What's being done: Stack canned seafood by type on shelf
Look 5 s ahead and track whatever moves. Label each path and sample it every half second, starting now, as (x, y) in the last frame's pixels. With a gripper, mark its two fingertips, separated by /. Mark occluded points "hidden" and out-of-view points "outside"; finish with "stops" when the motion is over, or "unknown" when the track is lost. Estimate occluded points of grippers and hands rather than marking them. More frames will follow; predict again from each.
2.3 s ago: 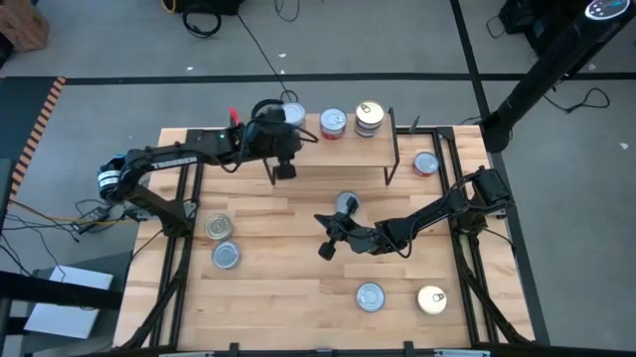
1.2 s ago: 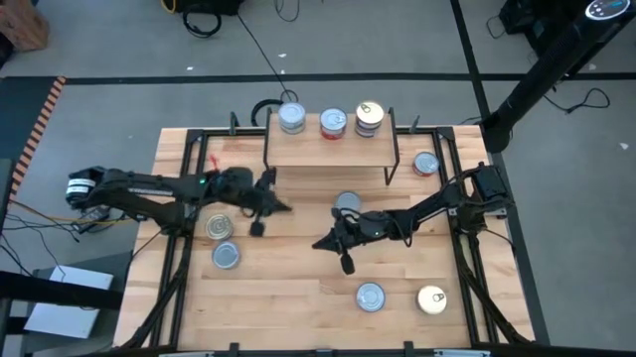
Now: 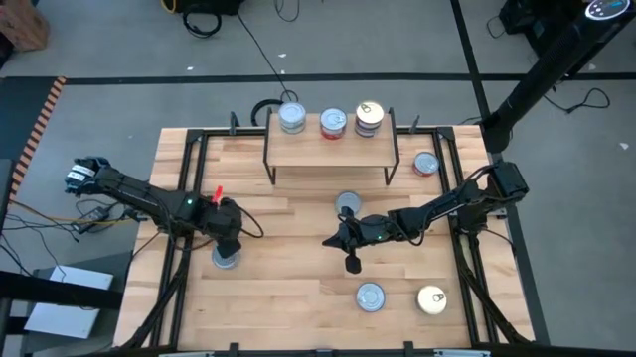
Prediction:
robot's left gripper: (229, 230)/(231, 232) (224, 229)/(228, 235) (236, 229)/(237, 232) (264, 245)/(264, 245) (266, 247)/(265, 250) (261, 250)/(259, 258) (261, 246)/(259, 254) (263, 242)/(262, 250) (262, 241)/(261, 249) (263, 247)/(263, 248) (267, 252)/(267, 252)

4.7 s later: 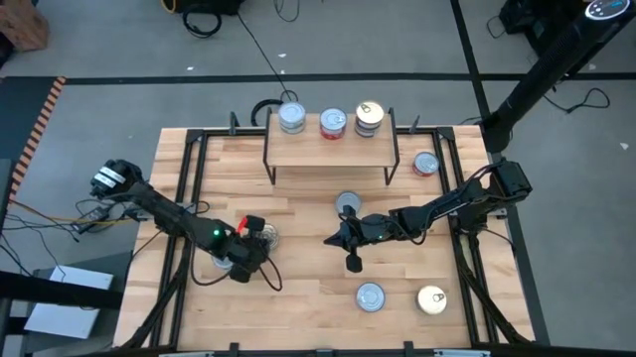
gold-lidded can with blue label: (265, 237) (276, 247) (286, 257) (296, 267) (292, 259) (292, 258) (294, 259) (298, 261) stops
robot's left gripper: (263, 249)/(263, 250) (269, 252)/(269, 252) (275, 254)/(275, 254) (293, 265)/(293, 265) (294, 256)/(294, 256) (294, 254)/(294, 255) (294, 254)/(294, 255) (293, 251)/(292, 252) (293, 253)/(293, 254) (294, 254)/(294, 255) (287, 253)/(287, 254)
robot's right gripper: (324, 243)/(324, 243) (324, 243)/(324, 243) (324, 243)/(324, 243) (324, 244)/(324, 243) (324, 244)/(324, 243) (324, 244)/(324, 243) (324, 244)/(324, 243) (324, 244)/(324, 243) (324, 244)/(324, 243) (324, 241)/(324, 240) (323, 231)/(323, 230)

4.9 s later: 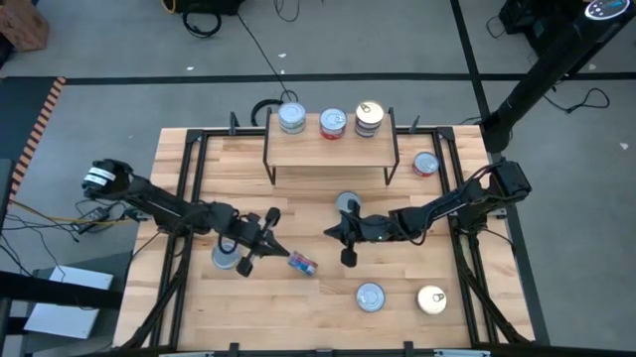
robot's left gripper: (290, 255)/(290, 255) (281, 250)/(281, 250) (276, 251)/(276, 251) stops
robot's right gripper: (324, 233)/(324, 232) (318, 230)/(319, 228) (314, 241)/(316, 236) (316, 245)/(320, 234) (300, 262)/(308, 245) (297, 271)/(307, 252) (298, 271)/(308, 252) (301, 272)/(309, 254) (302, 271)/(307, 254) (301, 275)/(305, 259) (301, 273)/(304, 259)

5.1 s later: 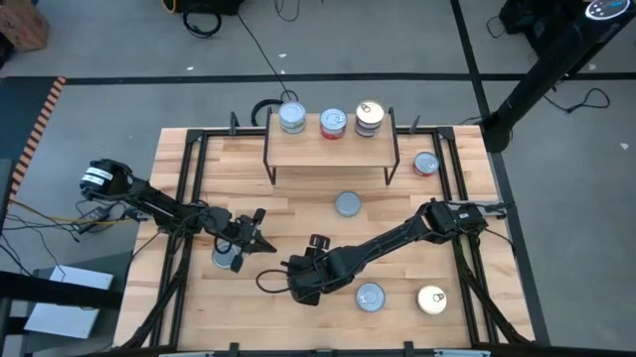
gold-lidded can with blue label: hidden hidden (325, 198) (343, 180) (362, 164) (375, 154) (375, 153) stops
robot's right gripper: (301, 274)/(304, 260) (311, 258)/(314, 243) (326, 227)/(328, 212) (342, 192)/(345, 178) (369, 168)/(372, 157) (373, 162)/(376, 151) (370, 163)/(376, 145) (369, 163)/(375, 145) (368, 162)/(375, 144) (363, 161)/(373, 143) (363, 179)/(372, 166)

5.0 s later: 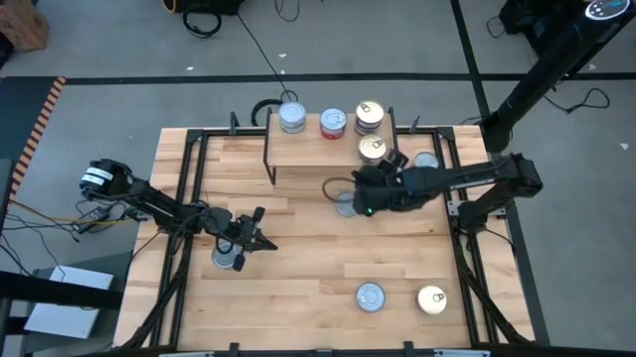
silver-lidded can with red label: (425, 165) (425, 165) (425, 165) (425, 165) (425, 165) (425, 166) (418, 169) (411, 169) (413, 169) (421, 177) (428, 189)
robot's right gripper: (363, 179)/(372, 166) (400, 196)/(401, 196) (408, 189)/(409, 189) (421, 162)/(421, 162) (420, 161)/(420, 161) (427, 176)/(427, 176) (428, 175)/(428, 175) (421, 159)/(421, 159) (414, 172)/(414, 172) (419, 180)/(419, 180) (430, 192)/(430, 192)

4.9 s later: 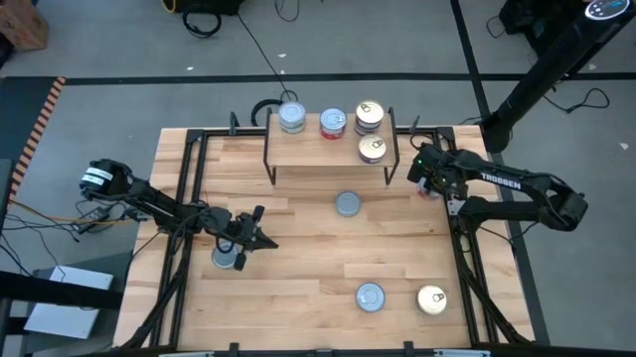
silver-lidded can with red label: (429, 187) (424, 195) (396, 216) (368, 232) (362, 236) (362, 236) (361, 236) (351, 237) hidden (312, 262) (307, 265)
robot's right gripper: (430, 191)/(430, 191) (422, 198)/(422, 198) (399, 216)/(399, 216) (368, 236)/(368, 236) (339, 253)/(341, 248) (353, 252)/(358, 242) (352, 251)/(356, 243) (347, 250)/(347, 249) (331, 259)/(331, 259) (309, 267)/(309, 267) (307, 272)/(307, 272)

